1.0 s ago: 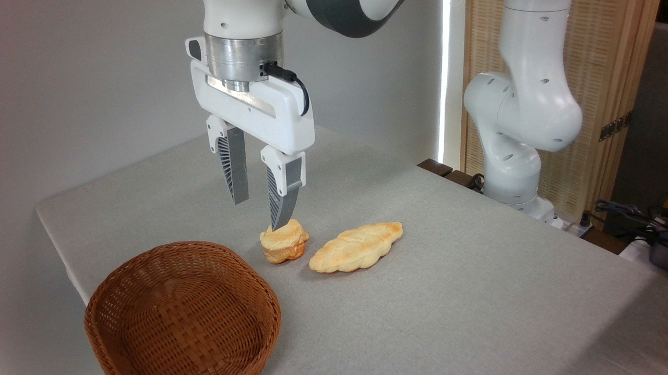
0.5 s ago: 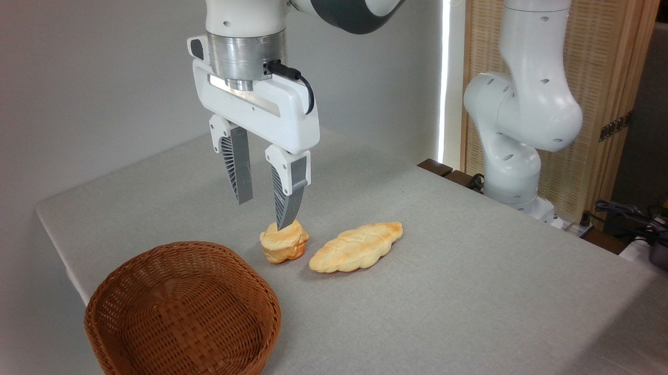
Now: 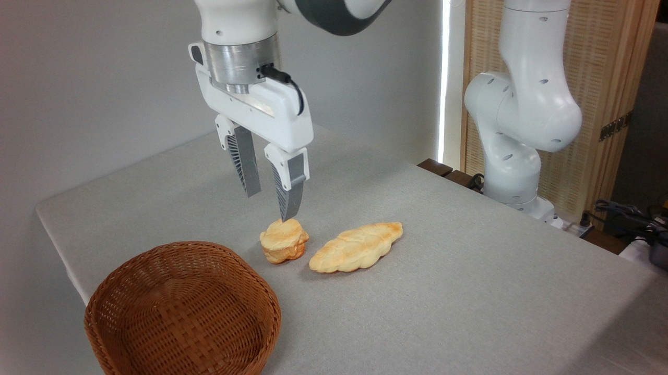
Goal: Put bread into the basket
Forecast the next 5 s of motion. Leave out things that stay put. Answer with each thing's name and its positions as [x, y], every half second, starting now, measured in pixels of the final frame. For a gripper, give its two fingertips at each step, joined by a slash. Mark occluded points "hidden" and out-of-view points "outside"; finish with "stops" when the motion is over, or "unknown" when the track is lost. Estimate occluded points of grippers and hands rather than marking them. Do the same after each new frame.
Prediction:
round bread bun: [284, 241] [284, 241] [284, 241] [284, 241] [282, 234] [281, 235] [284, 240] [285, 240] [285, 239] [267, 227] [234, 220]
robot gripper: [254, 194]/[289, 220] [258, 203]/[284, 227] [268, 224]/[292, 247] [271, 230]/[294, 254] [273, 232]/[291, 250] [273, 229]/[289, 245] [274, 230]/[291, 250] [275, 232]/[292, 251] [276, 233]/[290, 250] [260, 222]/[271, 237] [229, 208]/[242, 224]

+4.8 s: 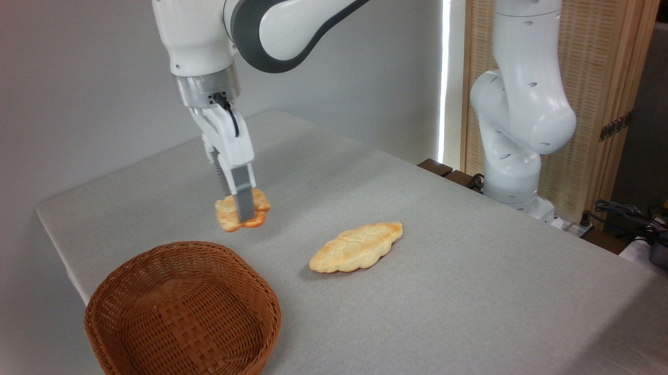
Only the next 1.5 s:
round bread bun: [242, 209] [222, 237] [202, 264] [182, 292]
robot gripper: [236, 205]/[247, 220] [218, 211]/[235, 230] [201, 218]/[223, 241] [184, 224]/[211, 251]

